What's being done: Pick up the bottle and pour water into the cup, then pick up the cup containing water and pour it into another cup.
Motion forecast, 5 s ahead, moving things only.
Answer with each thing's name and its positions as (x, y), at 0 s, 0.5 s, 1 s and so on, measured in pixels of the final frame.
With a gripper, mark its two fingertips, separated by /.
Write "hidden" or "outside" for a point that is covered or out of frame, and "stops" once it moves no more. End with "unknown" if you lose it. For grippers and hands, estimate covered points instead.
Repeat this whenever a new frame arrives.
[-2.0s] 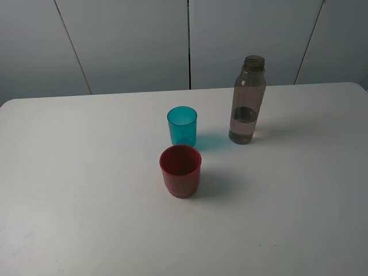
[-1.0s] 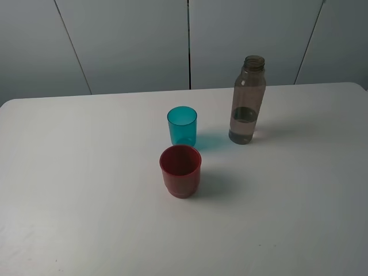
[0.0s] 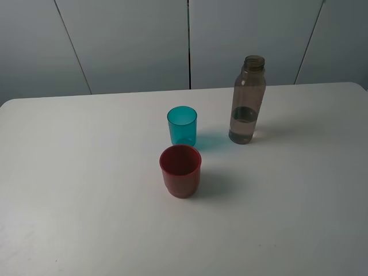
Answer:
translucent brown bottle: (247, 101) (247, 101) (247, 101) (247, 101) (247, 101) (247, 101) (246, 100) (246, 99) (246, 98) (246, 97) (243, 83)
black robot gripper: outside outside (256, 89)/(291, 82) (238, 99)/(273, 93) (235, 97)/(269, 92) (232, 96)/(264, 91) (229, 96)/(259, 91) (226, 95)/(256, 90) (226, 96)/(256, 89) (227, 96)/(257, 88) (224, 90)/(248, 72)

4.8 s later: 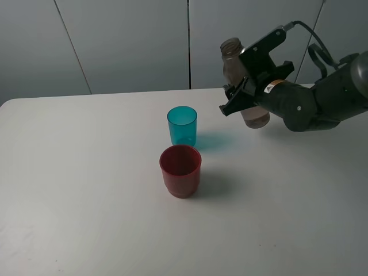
translucent brown bottle: (244, 84) (240, 83) (233, 83) (231, 88) (229, 85) (228, 82) (228, 74) (229, 69) (229, 67) (227, 65) (222, 64)
black robot gripper: (225, 88)/(253, 74) (223, 93)/(242, 70) (219, 100)/(229, 67) (222, 104)/(225, 72) (224, 102)/(221, 70) (225, 99)/(218, 68) (227, 91)/(215, 61) (228, 87)/(214, 58) (229, 85)/(214, 56) (227, 83)/(209, 56) (225, 81)/(204, 56)

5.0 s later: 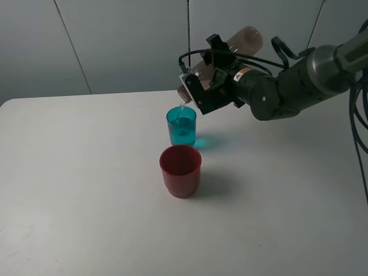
translucent brown bottle: (222, 64) (221, 63) (221, 62) (223, 67) (227, 69) (249, 48) (248, 68) (246, 82) (248, 85) (250, 86) (250, 88)
black robot gripper: (225, 81)/(204, 56) (224, 80)/(204, 55) (223, 80)/(204, 54) (217, 85)/(212, 55) (213, 86)/(223, 54) (230, 49)/(260, 39) (229, 68)/(260, 61) (228, 81)/(258, 76) (225, 83)/(261, 77) (224, 69)/(266, 63) (221, 55)/(263, 47)

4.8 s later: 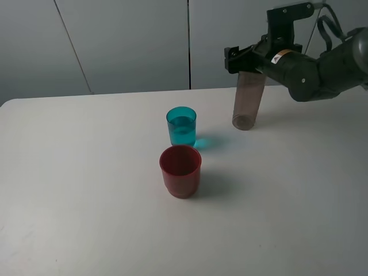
black robot gripper: (226, 51)/(268, 45) (211, 63)/(251, 53) (196, 75)/(235, 61) (194, 86)/(231, 67) (201, 100)/(236, 76) (195, 128)/(218, 98) (190, 135)/(210, 105) (191, 136)/(210, 105) (189, 136)/(209, 107) (186, 139)/(204, 109) (182, 140)/(200, 110)

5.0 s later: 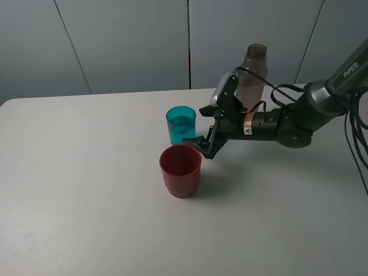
translucent teal cup: (181, 126) (181, 126) (181, 126) (181, 126) (181, 126) (183, 122) (184, 108) (188, 91) (200, 82) (217, 92) (217, 103)
black robot gripper: (182, 140)/(200, 110) (176, 140)/(193, 110) (170, 140)/(187, 111) (166, 140)/(185, 112) (165, 140)/(183, 113) (168, 134)/(182, 113) (168, 120)/(184, 100) (172, 104)/(188, 82) (181, 94)/(198, 72) (196, 105)/(214, 81) (199, 119)/(215, 93)

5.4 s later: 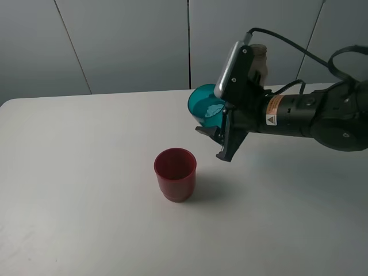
translucent teal cup: (211, 108) (204, 113) (201, 113) (199, 114) (199, 113) (198, 111) (197, 110) (196, 112) (195, 113) (193, 114) (191, 116)
black robot gripper: (195, 128)/(209, 98) (192, 133)/(203, 100) (191, 133)/(199, 99) (193, 134)/(197, 99) (194, 132)/(196, 97) (195, 130)/(195, 95) (196, 130)/(193, 95) (196, 130)/(191, 96) (197, 131)/(190, 97) (197, 132)/(187, 98) (197, 133)/(183, 100)

